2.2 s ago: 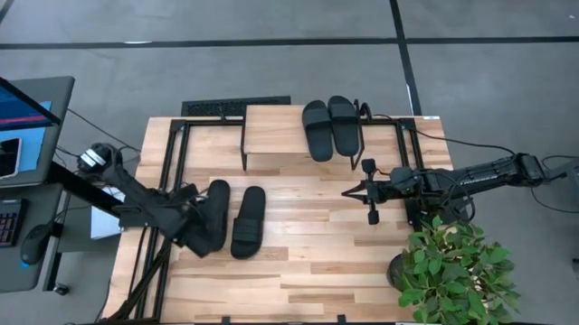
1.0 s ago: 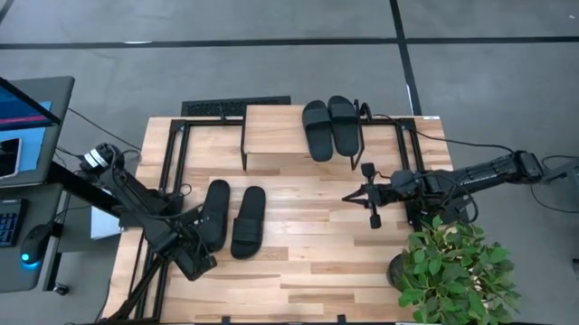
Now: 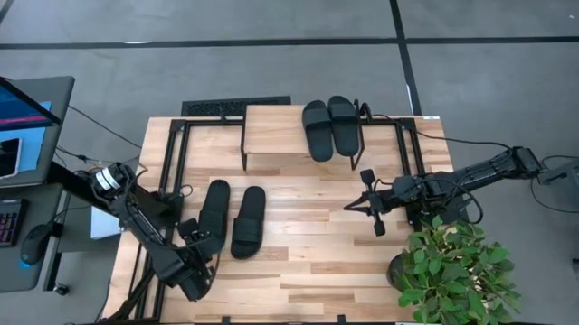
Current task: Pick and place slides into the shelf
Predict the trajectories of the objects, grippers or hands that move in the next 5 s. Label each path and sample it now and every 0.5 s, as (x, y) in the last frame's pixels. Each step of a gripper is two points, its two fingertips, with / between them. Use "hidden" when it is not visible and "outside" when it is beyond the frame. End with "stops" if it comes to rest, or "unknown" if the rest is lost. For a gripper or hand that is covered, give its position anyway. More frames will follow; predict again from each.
black ribbed slide: (213, 216) (213, 216) (213, 215) (214, 214) (207, 214) (201, 214) (204, 208) (212, 201) (221, 186) (230, 166) (240, 123)
robot's left gripper: (208, 238)/(210, 245) (208, 247)/(210, 253) (211, 245)/(213, 251) (211, 245)/(212, 251) (213, 247)/(213, 248) (206, 242)/(206, 242) (207, 240)/(207, 240) (214, 234)/(214, 234) (223, 221)/(223, 221) (227, 201)/(227, 201) (235, 158)/(235, 158)

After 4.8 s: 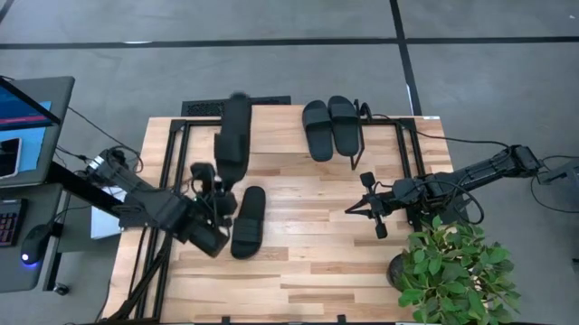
black ribbed slide: (234, 138) (248, 101) (253, 88) (260, 109) (259, 123) (259, 125) (256, 126) stops
robot's left gripper: (233, 179)/(233, 179) (248, 141)/(248, 141) (255, 121)/(255, 121) (262, 134)/(262, 134) (262, 146)/(262, 146) (263, 149)/(263, 149) (259, 152)/(259, 152) (261, 154)/(261, 154) stops

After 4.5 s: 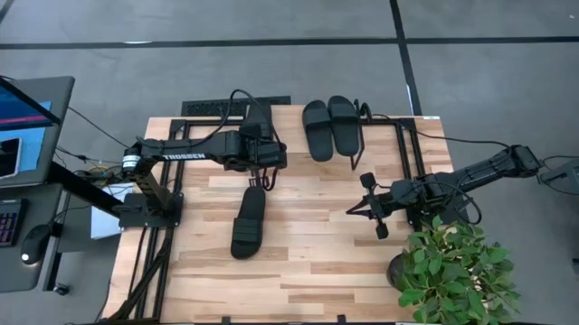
robot's left gripper: (263, 154)/(263, 154) (263, 156)/(263, 156) (254, 161)/(254, 161) (255, 161)/(255, 162) (255, 158)/(256, 165) (249, 157)/(250, 167) (250, 157)/(252, 168) (243, 177)/(245, 188) (249, 212)/(250, 224) (245, 240)/(245, 252) (244, 252)/(245, 264)

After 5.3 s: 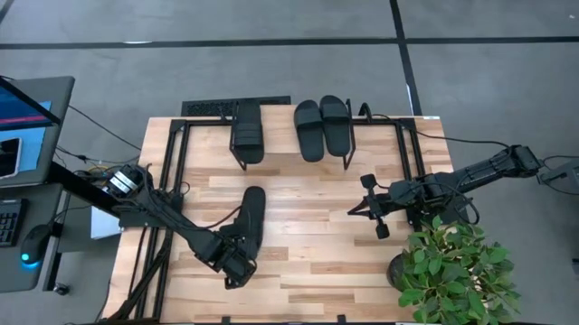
black ribbed slide: (249, 223) (247, 222) (246, 222) (245, 221) (248, 220) (249, 226) (249, 234) (250, 242) (251, 244) (251, 242) (258, 238)
robot's left gripper: (242, 252)/(243, 264) (242, 250)/(243, 261) (247, 248)/(248, 259) (248, 248)/(248, 259) (245, 260)/(245, 261) (245, 264)/(245, 264) (244, 273)/(244, 273) (245, 277)/(245, 277) (243, 279)/(243, 279) (242, 277)/(242, 277) (245, 275)/(245, 275)

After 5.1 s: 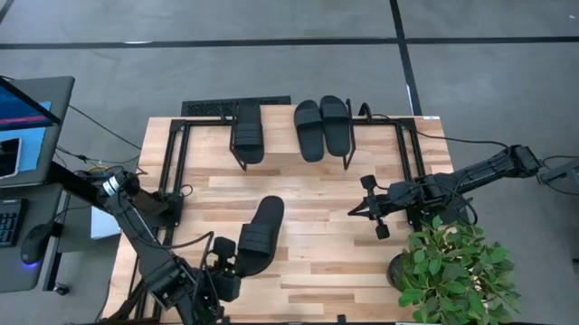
black ribbed slide: (260, 237) (269, 219) (280, 191) (286, 161) (284, 137) (282, 126) (281, 123) (279, 125) (278, 126) stops
robot's left gripper: (246, 274)/(246, 274) (254, 258)/(254, 258) (269, 231)/(269, 231) (276, 196)/(276, 196) (278, 167)/(278, 167) (280, 153)/(280, 153) (277, 144)/(277, 144) (276, 146)/(276, 146) (277, 145)/(277, 145) (277, 152)/(277, 152) (280, 159)/(280, 159)

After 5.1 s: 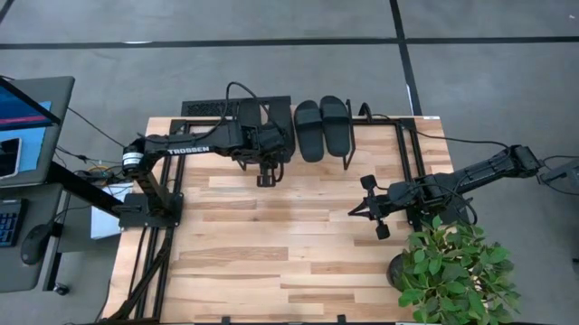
robot's left gripper: (279, 159)/(279, 159) (279, 159)/(279, 162) (278, 156)/(278, 164) (278, 143)/(278, 150) (263, 145)/(264, 154) (243, 170)/(244, 177) (225, 185)/(225, 193) (225, 194)/(225, 202) stops
robot's right gripper: (349, 214)/(349, 214) (349, 214)/(349, 214) (349, 214)/(349, 214) (349, 220)/(349, 220) (368, 192)/(368, 192) stops

